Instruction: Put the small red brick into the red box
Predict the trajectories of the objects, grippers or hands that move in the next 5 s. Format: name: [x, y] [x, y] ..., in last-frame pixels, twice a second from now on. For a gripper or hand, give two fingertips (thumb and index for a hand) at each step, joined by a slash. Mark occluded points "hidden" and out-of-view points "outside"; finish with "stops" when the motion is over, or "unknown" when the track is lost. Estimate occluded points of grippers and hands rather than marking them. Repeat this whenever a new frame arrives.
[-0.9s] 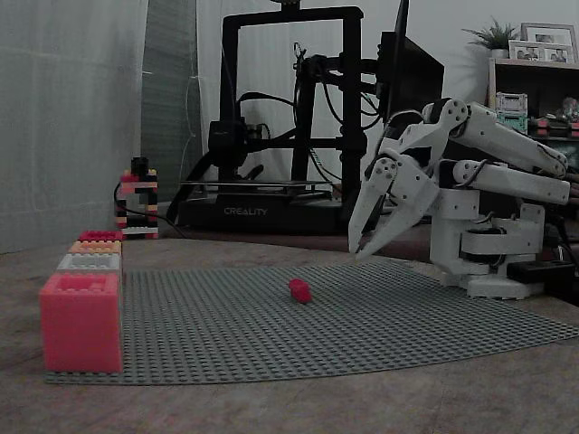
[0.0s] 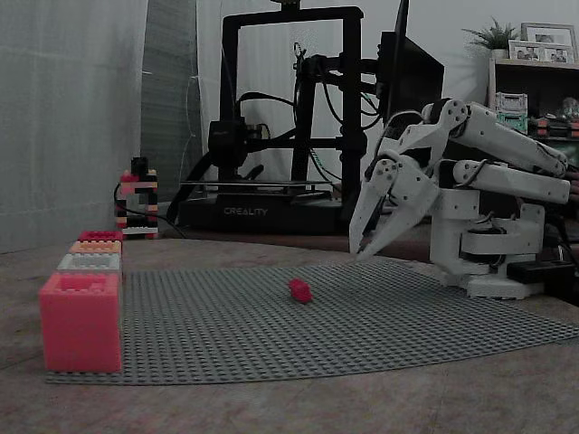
small red brick: [300, 290] [300, 290] [295, 291] [289, 293] [287, 294] [287, 294] [287, 294] [282, 287] [203, 228] [131, 195] [107, 213]
human hand: outside [561, 146]/[555, 152] [559, 145]/[554, 151] [556, 142]/[551, 149] [554, 141]/[548, 147] [551, 139]/[546, 146] [550, 138]/[546, 146] [550, 138]/[546, 146] [544, 135]/[536, 144] [536, 134]/[525, 144] [530, 135]/[519, 147]
gripper: [357, 258]/[357, 258] [333, 251]/[314, 242] [331, 285]/[305, 280] [315, 285]/[289, 277] [305, 294]/[278, 287] [298, 300]/[272, 293] [294, 299]/[280, 296] [291, 297]/[280, 294] [191, 205]/[183, 199] [131, 206]/[126, 198] [105, 221]/[100, 213]

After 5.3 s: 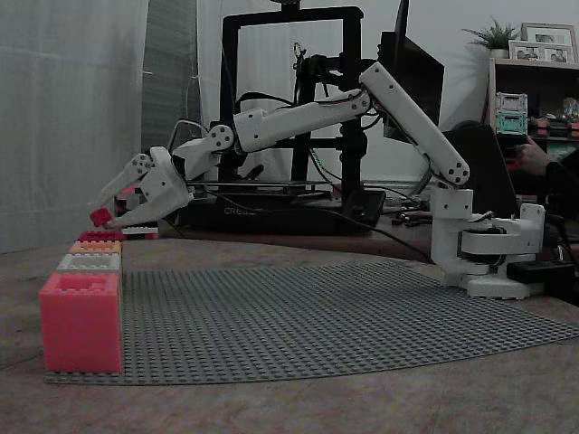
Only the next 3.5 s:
human hand: [527, 137]/[517, 148] [527, 137]/[517, 148] [538, 128]/[526, 141] outside outside outside outside outside
gripper: [100, 225]/[95, 217] [100, 232]/[92, 219] [109, 225]/[108, 223] [212, 175]/[212, 175] [333, 234]/[333, 234] [356, 253]/[356, 253] stops

